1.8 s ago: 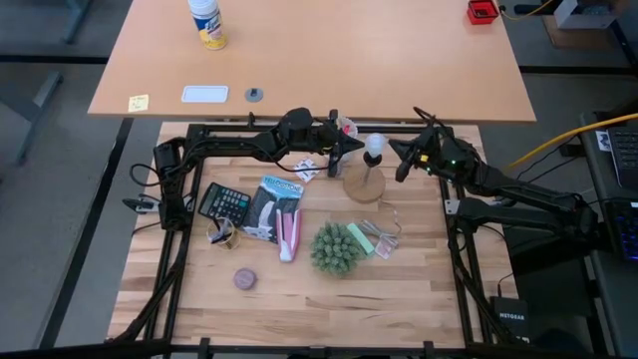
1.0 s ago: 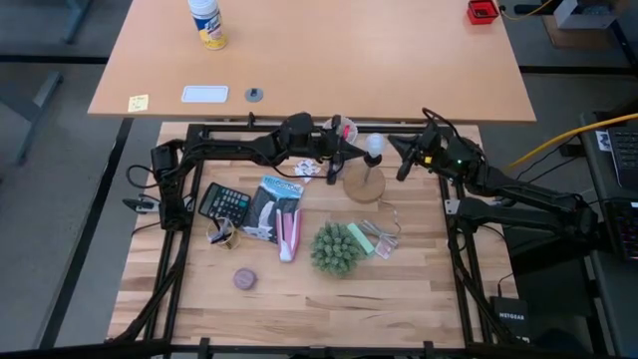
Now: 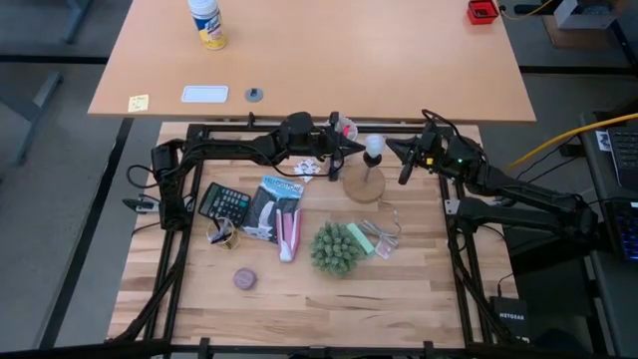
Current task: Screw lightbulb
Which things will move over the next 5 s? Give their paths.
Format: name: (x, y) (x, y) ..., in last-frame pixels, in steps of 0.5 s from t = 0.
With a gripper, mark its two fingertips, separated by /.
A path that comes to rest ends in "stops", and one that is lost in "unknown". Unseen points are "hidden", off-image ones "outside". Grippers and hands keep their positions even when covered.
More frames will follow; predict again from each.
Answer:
robot's right gripper: (386, 142)/(386, 142) (384, 146)/(385, 145) (382, 154)/(382, 153) (386, 156)/(386, 155) (398, 135)/(398, 135) (386, 137)/(386, 137) (385, 140)/(385, 139) (390, 146)/(390, 145) (392, 148)/(392, 147) (399, 138)/(400, 138) (389, 141)/(389, 140)

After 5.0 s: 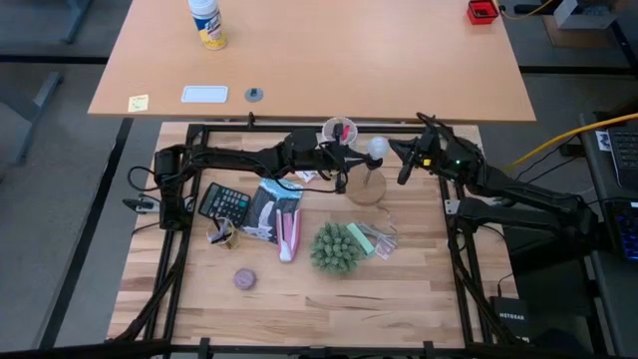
robot's left gripper: (372, 157)/(372, 158) (370, 152)/(370, 153) (368, 147)/(368, 147) (366, 141)/(366, 141) (365, 137)/(365, 138) (363, 132)/(363, 132) (368, 149)/(368, 150) (367, 154)/(367, 154) (365, 148)/(365, 149) (363, 143)/(363, 143) (361, 129)/(362, 130)
robot's right gripper: (389, 141)/(389, 140) (387, 143)/(387, 142) (386, 146)/(386, 146) (385, 152)/(385, 151) (387, 149)/(387, 149) (396, 139)/(396, 138) (389, 137)/(389, 136) (386, 139)/(387, 139) (385, 142)/(385, 142) (381, 151)/(381, 151) (389, 144)/(389, 143)

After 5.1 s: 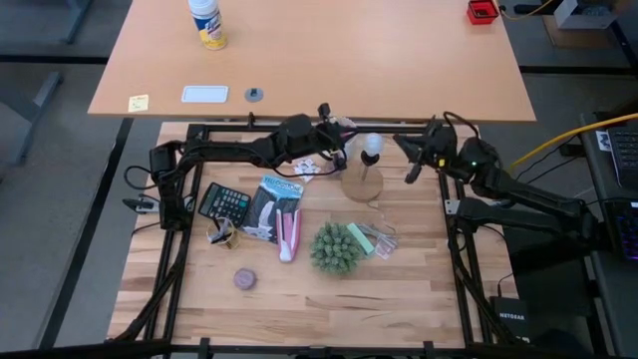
robot's left gripper: (362, 130)/(362, 131) (368, 146)/(368, 146) (365, 150)/(365, 150) (362, 144)/(362, 145) (359, 139)/(359, 139) (358, 129)/(358, 129) (363, 138)/(363, 138) (366, 148)/(367, 148) (366, 154)/(366, 154) (360, 147)/(360, 147) (357, 141)/(357, 142)
robot's right gripper: (394, 136)/(394, 136) (387, 135)/(387, 135) (383, 136)/(383, 136) (381, 140)/(381, 139) (378, 154)/(378, 153) (382, 151)/(383, 150) (393, 134)/(393, 133) (384, 136)/(385, 135) (381, 140)/(382, 139) (380, 143)/(380, 143) (377, 152)/(377, 151)

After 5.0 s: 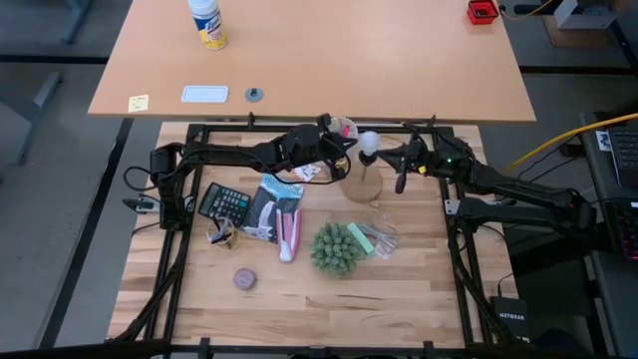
robot's left gripper: (357, 141)/(357, 142) (356, 134)/(356, 134) (365, 154)/(365, 155) (366, 158)/(366, 158) (362, 149)/(362, 150) (360, 141)/(360, 141) (357, 130)/(357, 130) (365, 159)/(365, 159) (364, 151)/(364, 152) (361, 144)/(361, 144) (360, 135)/(360, 135)
robot's right gripper: (377, 152)/(377, 151) (393, 142)/(394, 141) (393, 134)/(393, 133) (385, 138)/(385, 137) (383, 141)/(383, 140) (379, 150)/(379, 149) (393, 137)/(394, 137) (387, 134)/(388, 133) (382, 137)/(383, 136) (380, 142)/(381, 141) (378, 149)/(378, 148)

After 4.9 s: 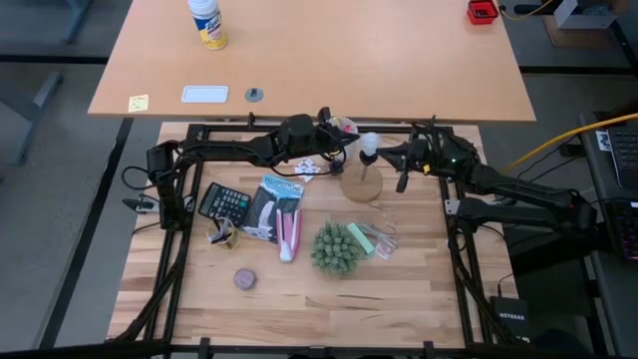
robot's left gripper: (360, 137)/(360, 137) (361, 126)/(361, 126) (366, 163)/(366, 164) (362, 146)/(362, 146) (359, 138)/(359, 138) (360, 130)/(360, 131) (363, 135)/(363, 135) (361, 152)/(362, 152) (356, 139)/(356, 139) (355, 136)/(355, 136) (350, 124)/(350, 124)
robot's right gripper: (377, 150)/(377, 149) (391, 133)/(392, 132) (381, 133)/(381, 132) (380, 134)/(380, 133) (378, 140)/(378, 139) (376, 147)/(377, 146) (387, 126)/(387, 125) (376, 135)/(376, 135) (371, 146)/(372, 145) (380, 143)/(380, 142) (391, 139)/(391, 138)

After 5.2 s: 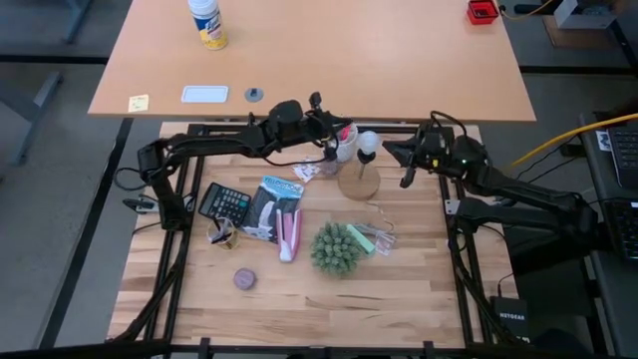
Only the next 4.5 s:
white light bulb: (368, 142) (367, 142) (371, 144) (374, 147) (374, 147) (372, 144) (372, 144) (374, 147) (377, 149) (379, 152)
robot's left gripper: (352, 121)/(352, 121) (360, 132)/(360, 132) (363, 149)/(363, 150) (366, 156)/(366, 156) (361, 128)/(361, 128) (363, 142)/(363, 142) (366, 160)/(366, 160) (368, 134)/(369, 134) (366, 133)/(366, 133) (369, 150)/(369, 151)

